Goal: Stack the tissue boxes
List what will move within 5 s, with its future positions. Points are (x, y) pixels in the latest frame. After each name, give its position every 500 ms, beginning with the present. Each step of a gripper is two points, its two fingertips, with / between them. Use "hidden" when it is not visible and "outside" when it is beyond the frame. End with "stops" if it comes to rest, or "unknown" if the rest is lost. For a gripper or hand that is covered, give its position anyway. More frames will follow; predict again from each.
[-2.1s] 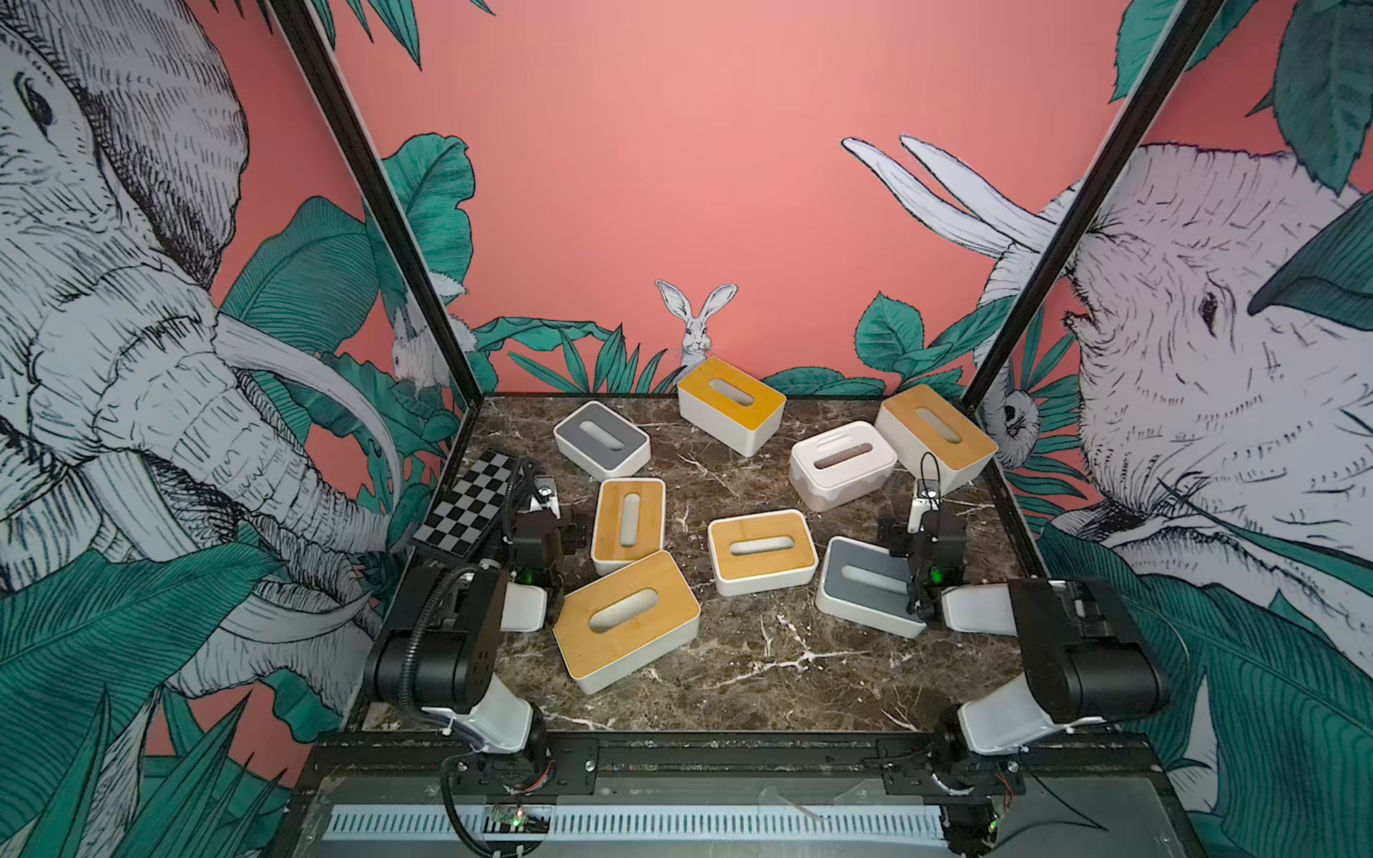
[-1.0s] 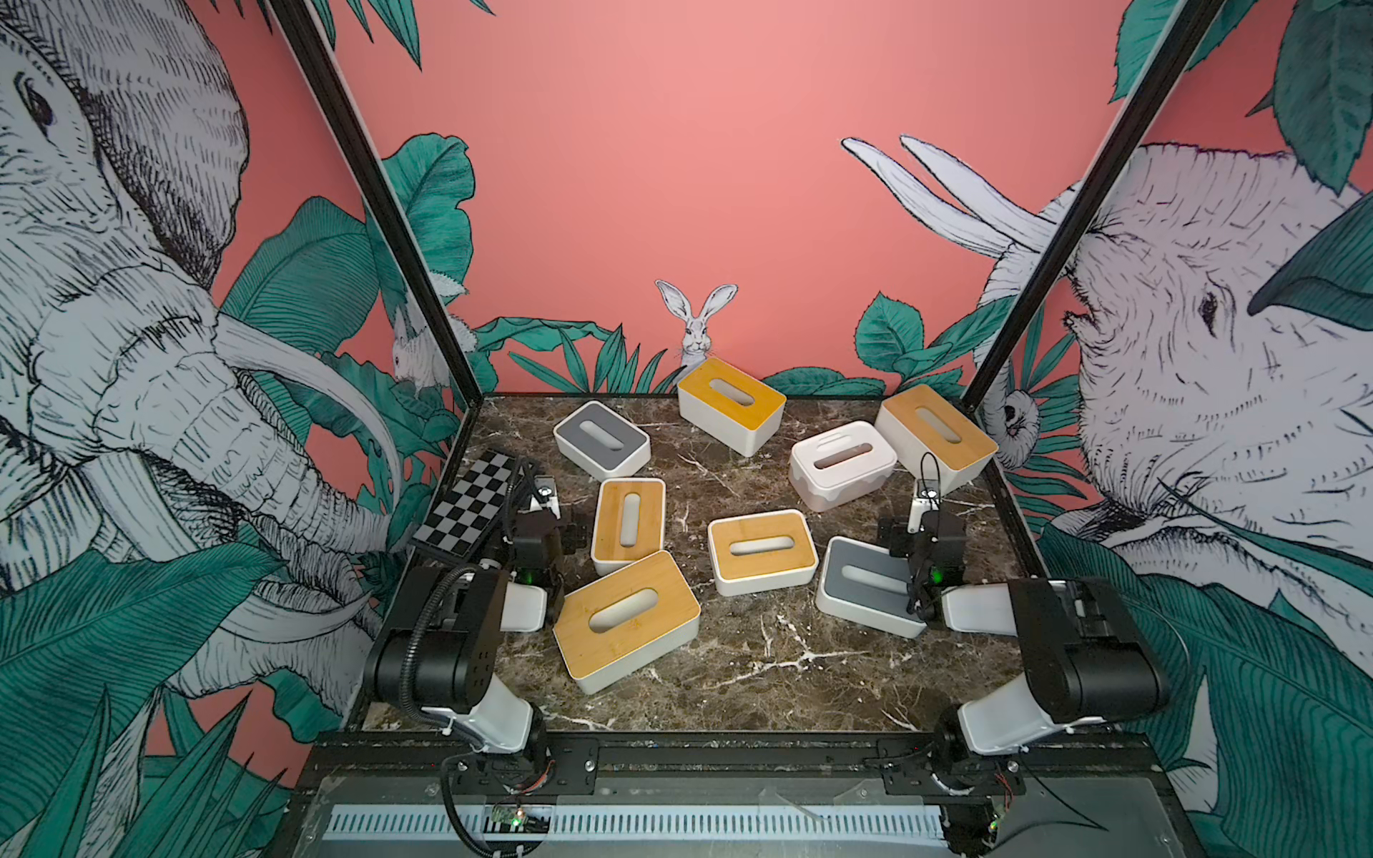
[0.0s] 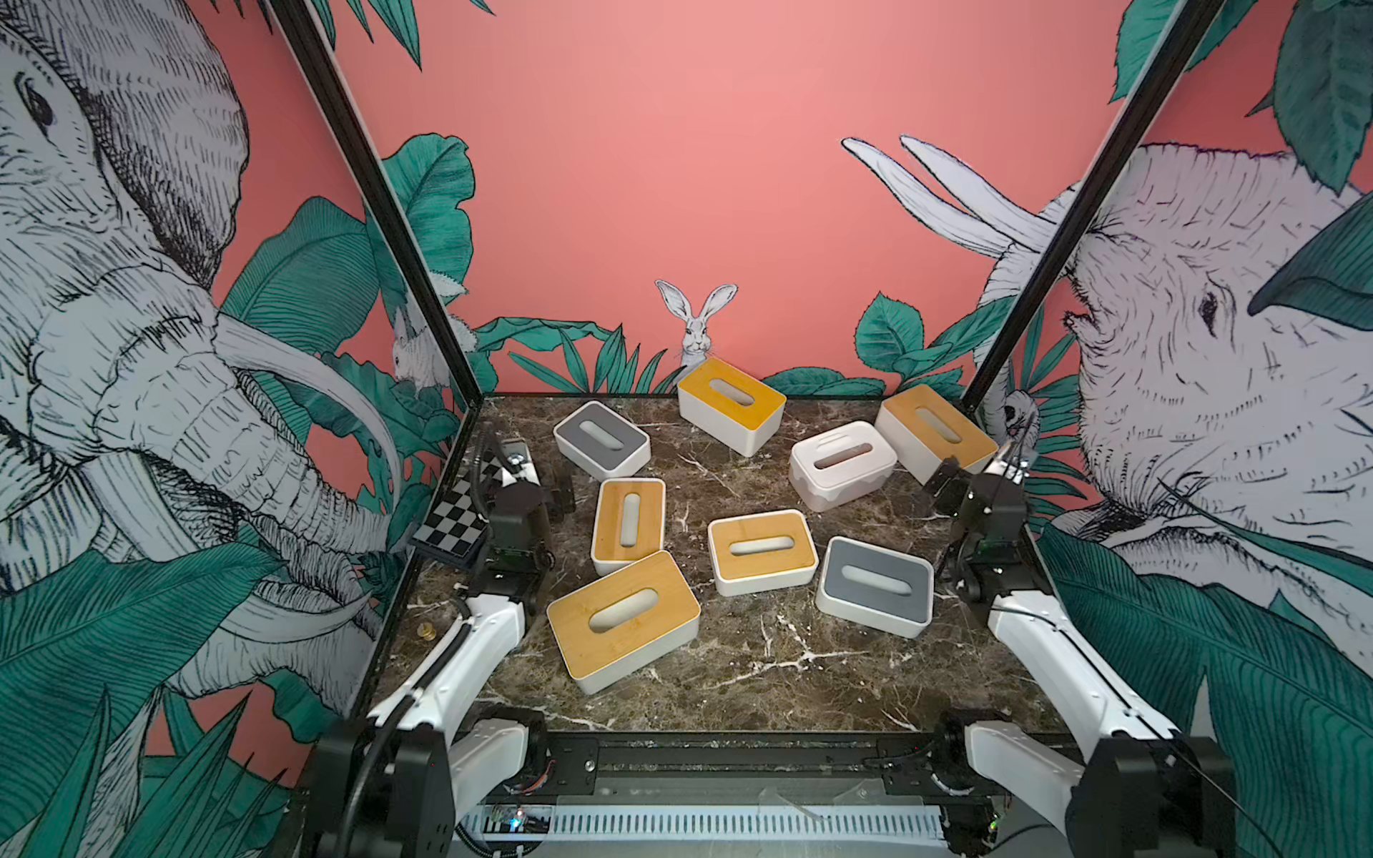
yellow-lid tissue box: (732, 405) (732, 405) (732, 405) (732, 405) (732, 405) (731, 406) (729, 408) (735, 418) (736, 433) (730, 453) (729, 457)
robot's left gripper: (492, 479)/(552, 468) (506, 505)/(563, 483) (545, 511)/(598, 496) (586, 492)/(636, 483) (589, 493)/(637, 484) (591, 508)/(638, 499) (591, 513)/(638, 503) (589, 514)/(636, 504) (585, 510)/(633, 501) (587, 504)/(635, 494) (596, 500)/(642, 488)
robot's right gripper: (953, 459)/(1010, 489) (944, 438)/(986, 479) (848, 413)/(889, 445) (769, 386)/(804, 420) (751, 390)/(782, 423) (747, 391)/(777, 424) (749, 401)/(776, 432) (754, 407)/(778, 434) (757, 429)/(785, 444) (753, 445)/(782, 452) (752, 445)/(781, 451)

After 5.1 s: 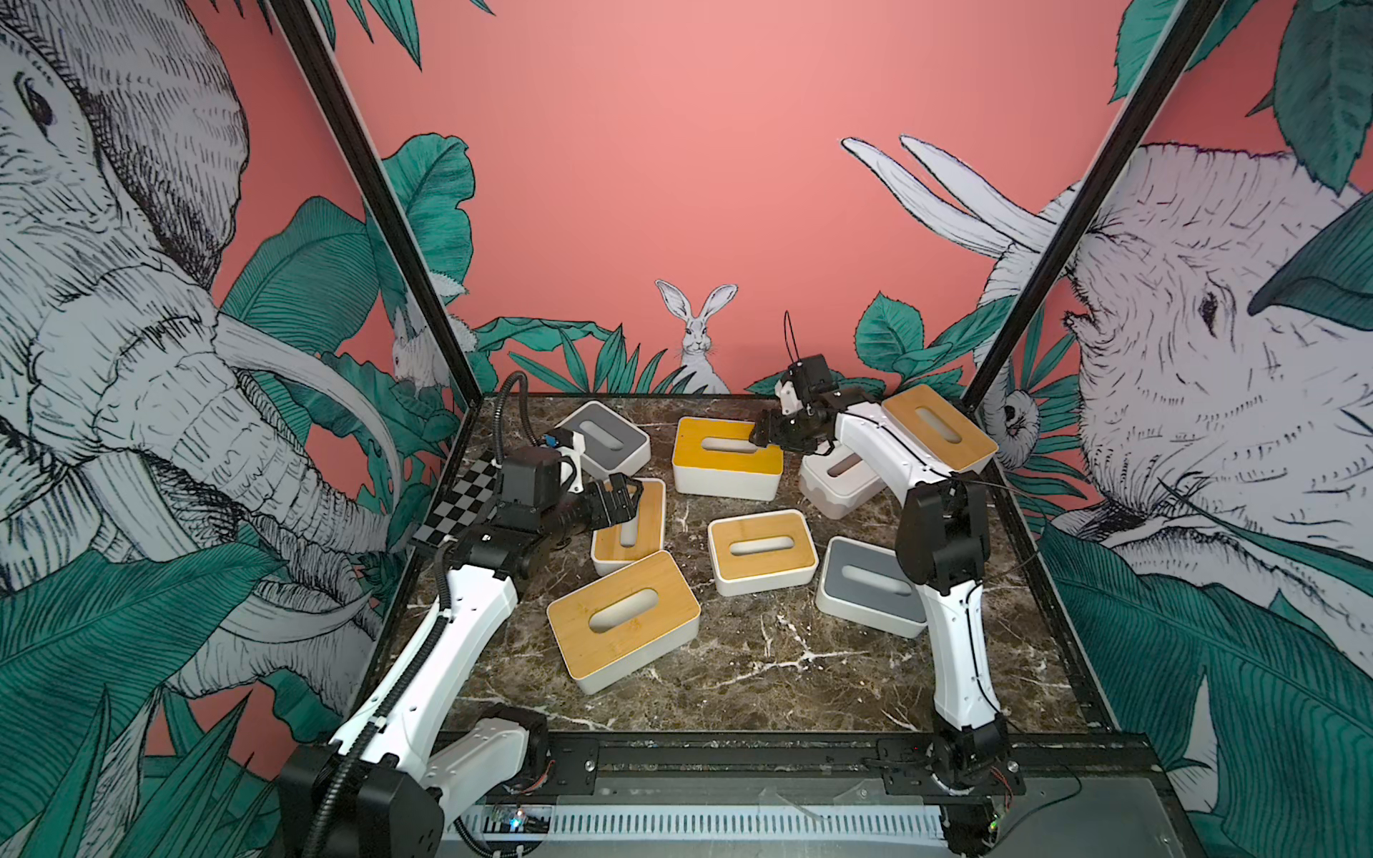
robot's left gripper: (595, 499)/(642, 487) (594, 493)/(641, 481) (592, 489)/(640, 478) (607, 462)/(653, 451) (651, 447)/(691, 433) (674, 438)/(711, 424) (686, 457)/(724, 444) (682, 454)/(722, 440) (611, 426)/(663, 413) (525, 586)/(588, 564) (532, 657)/(594, 629)
robot's right gripper: (750, 438)/(781, 444) (743, 417)/(784, 426) (743, 418)/(785, 428) (752, 418)/(795, 430) (759, 428)/(798, 446) (753, 427)/(788, 450) (754, 433)/(786, 456) (760, 442)/(794, 467) (785, 421)/(826, 444) (806, 430)/(853, 448) (786, 481)/(835, 491)

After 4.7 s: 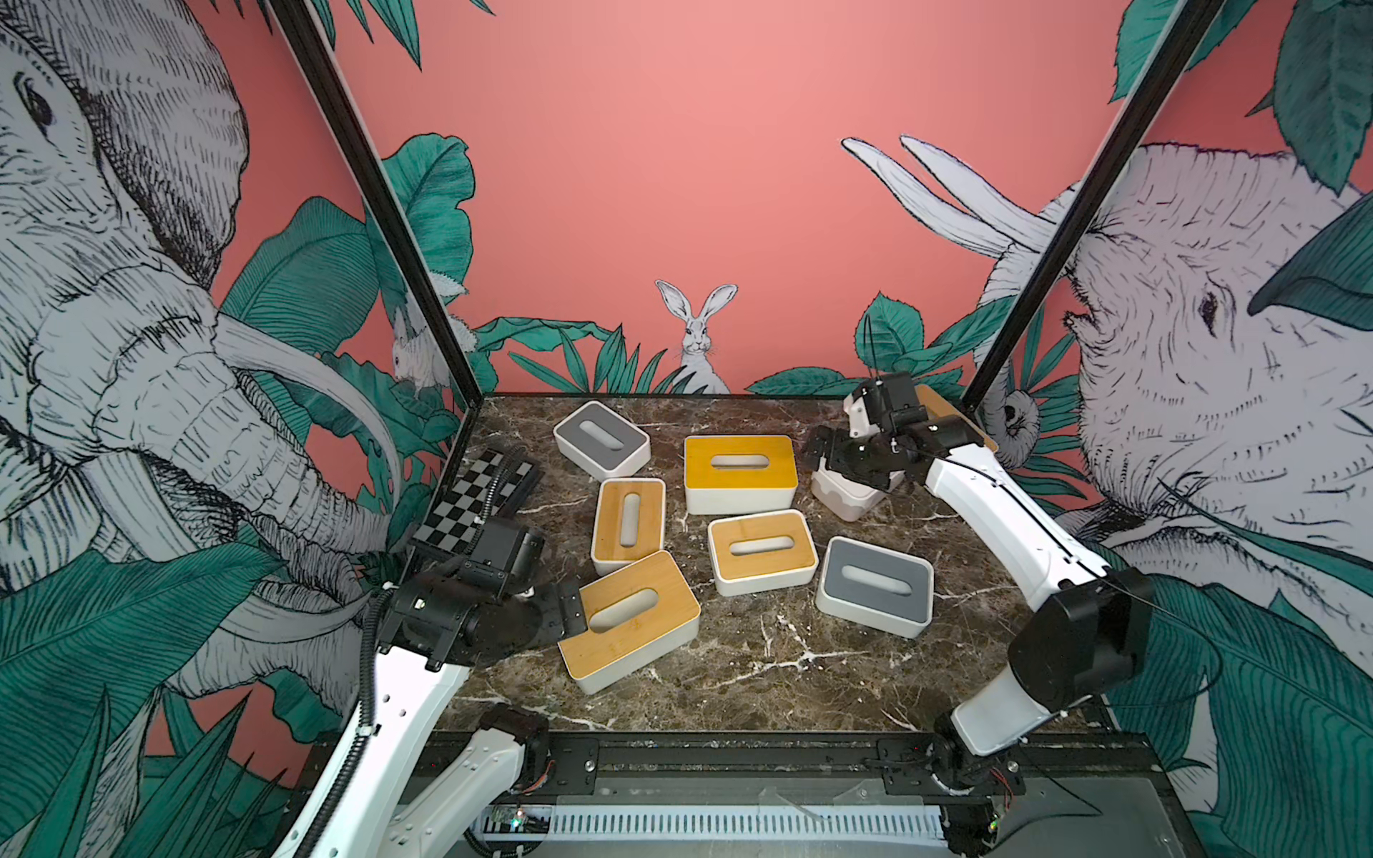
large bamboo-lid tissue box: (624, 620) (624, 620) (624, 620) (624, 620) (622, 620) (620, 622) (622, 620) (631, 613) (643, 603) (658, 590) (672, 581)
robot's left gripper: (516, 638)/(581, 614) (539, 647)/(598, 617) (541, 654)/(595, 626) (554, 651)/(597, 627) (561, 647)/(595, 627) (557, 652)/(590, 632) (558, 650)/(589, 631) (570, 636)/(600, 620) (584, 624)/(613, 609) (599, 612)/(627, 597) (615, 599)/(643, 584)
robot's right gripper: (800, 456)/(848, 471) (771, 479)/(819, 488) (765, 499)/(810, 510) (762, 493)/(806, 504) (755, 493)/(797, 505) (750, 488)/(791, 500) (755, 480)/(798, 491) (759, 502)/(806, 507) (756, 531)/(807, 529) (761, 537)/(815, 540) (771, 539)/(825, 545)

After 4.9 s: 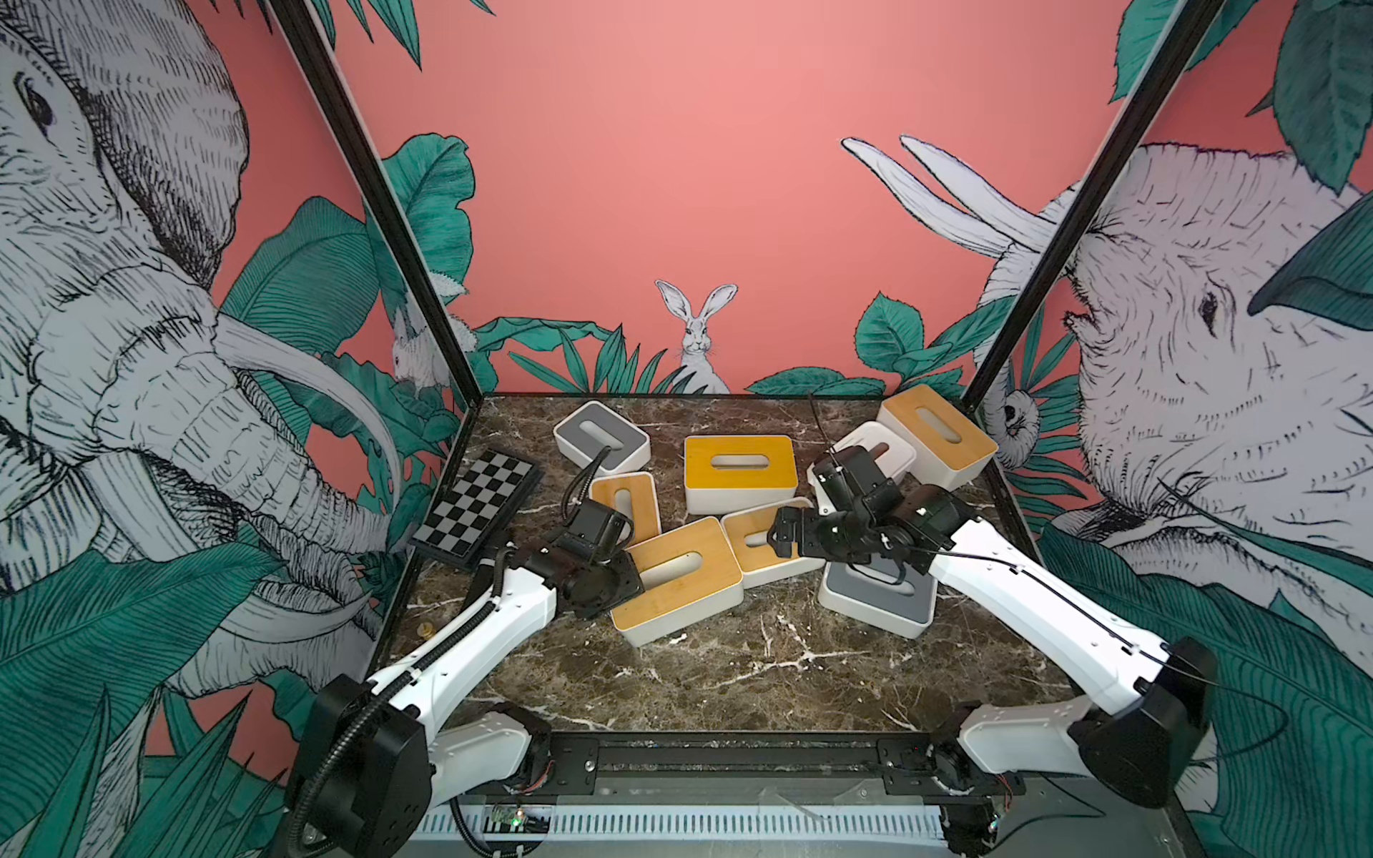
robot's left gripper: (614, 600)/(641, 585) (615, 598)/(643, 584) (615, 598)/(643, 584) (627, 594)/(654, 580) (629, 585)/(656, 572) (609, 572)/(647, 559) (592, 566)/(637, 552) (580, 568)/(634, 555) (566, 552)/(623, 556) stops
robot's right gripper: (770, 537)/(825, 543) (774, 539)/(829, 545) (776, 540)/(832, 549) (778, 539)/(833, 553) (784, 541)/(838, 563) (749, 556)/(801, 584) (723, 563)/(760, 601) (711, 564)/(742, 602) (711, 565)/(736, 600) (712, 566)/(728, 592) (719, 562)/(733, 587)

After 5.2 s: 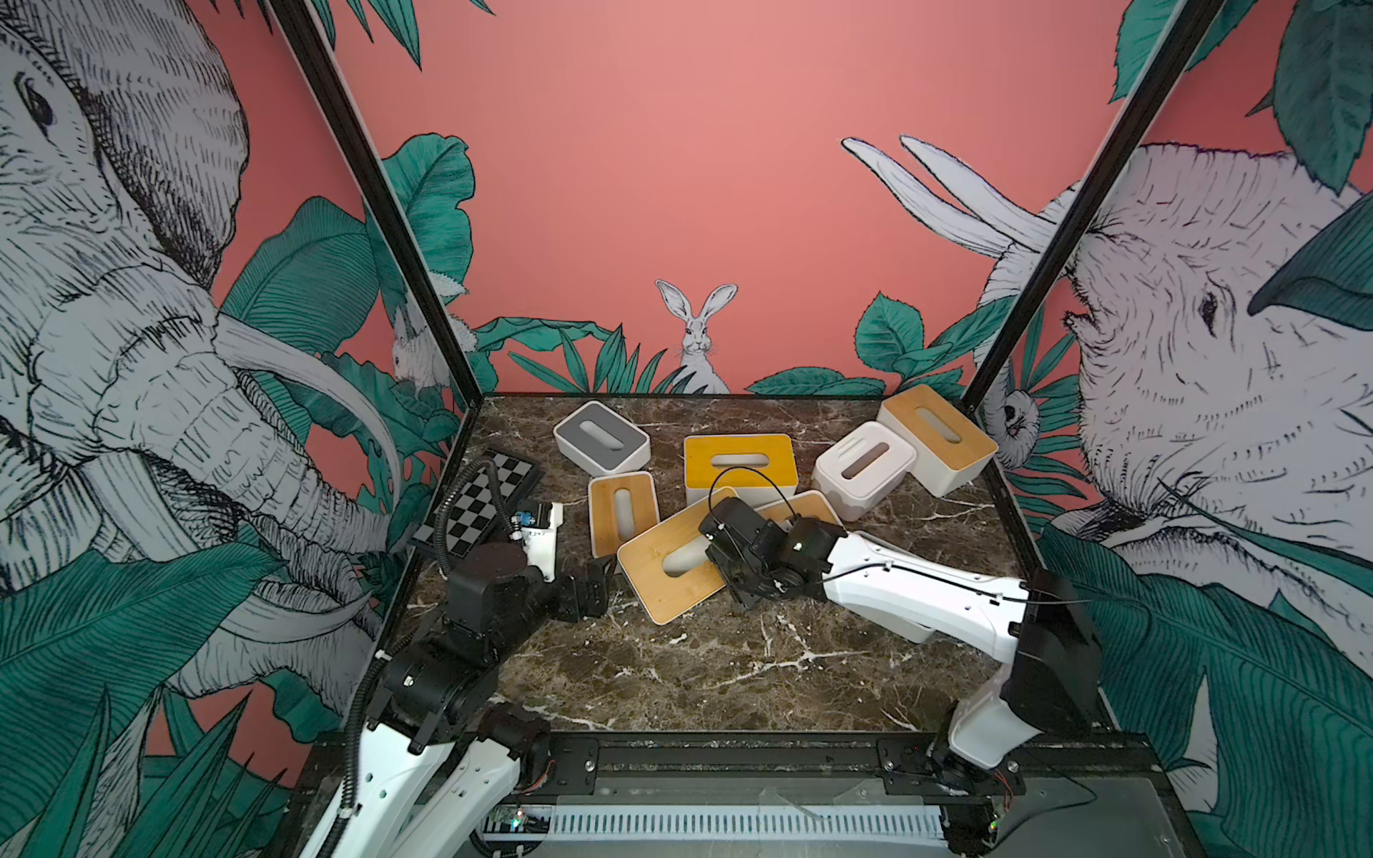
large bamboo-lid tissue box: (689, 558) (723, 468) (744, 439) (745, 426) stops
robot's left gripper: (557, 550)/(615, 558) (551, 551)/(610, 561) (553, 550)/(612, 559) (553, 550)/(612, 559) (554, 550)/(612, 559) (553, 551)/(611, 560) (550, 551)/(609, 560) (550, 551)/(608, 560) (549, 551)/(608, 560) (561, 550)/(619, 557) (642, 441)/(688, 429)
robot's right gripper: (718, 549)/(732, 574) (752, 468)/(762, 494) (782, 433)/(788, 459) (769, 425)/(774, 450) (768, 431)/(772, 456) (766, 436)/(769, 461) (758, 436)/(760, 461) (759, 432)/(761, 462) (768, 409)/(772, 445) (831, 386)/(852, 440) (833, 379)/(871, 415)

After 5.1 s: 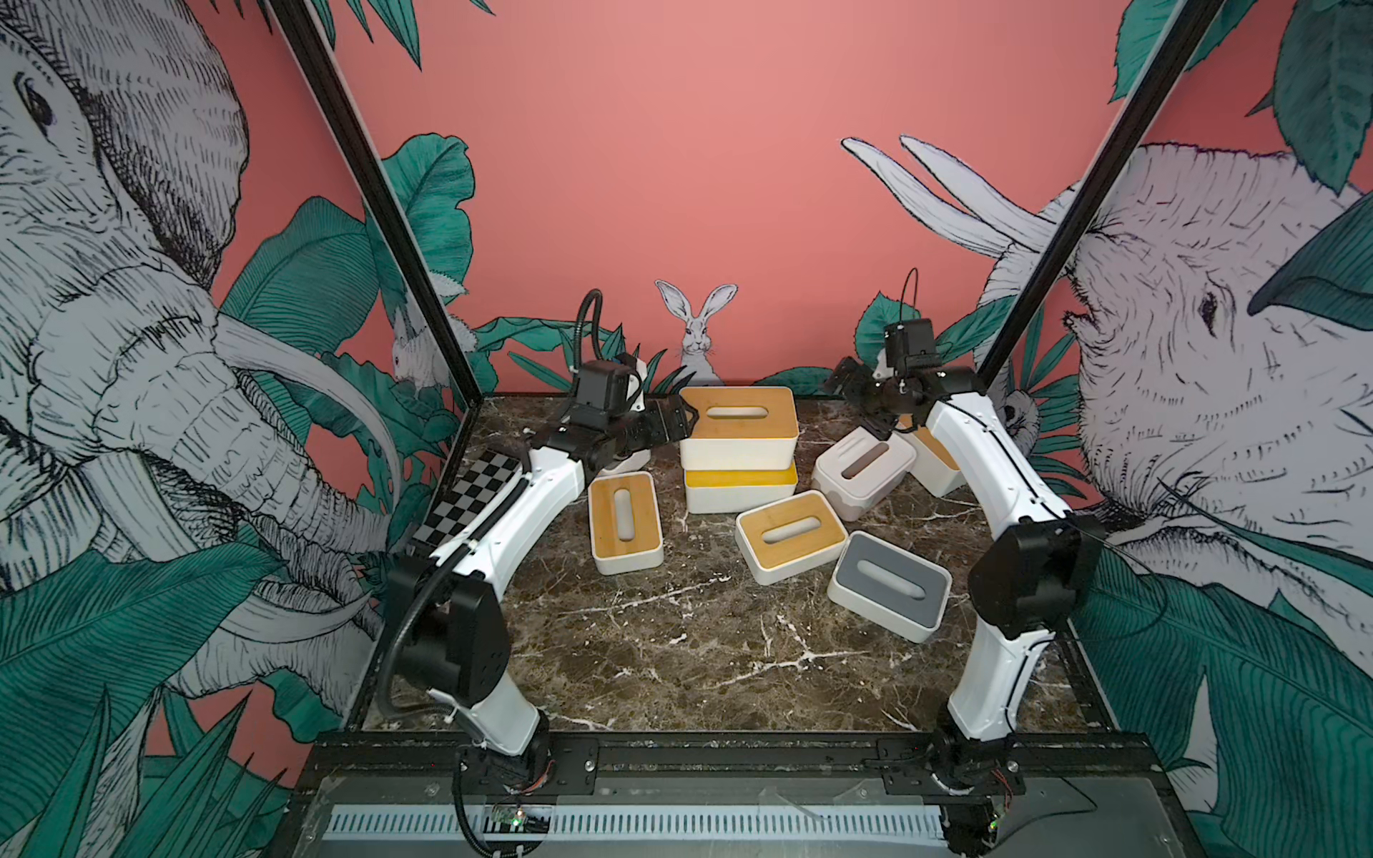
robot's left gripper: (654, 429)/(697, 415) (683, 414)/(722, 397) (695, 420)/(734, 404) (687, 431)/(727, 415) (688, 439)/(729, 424) (689, 443)/(730, 427) (689, 443)/(730, 427) (689, 438)/(730, 422) (689, 442)/(730, 425) (687, 439)/(728, 422) (678, 424)/(719, 407)
robot's right gripper: (821, 385)/(858, 419) (790, 387)/(819, 419) (779, 393)/(806, 426) (768, 410)/(797, 443) stops

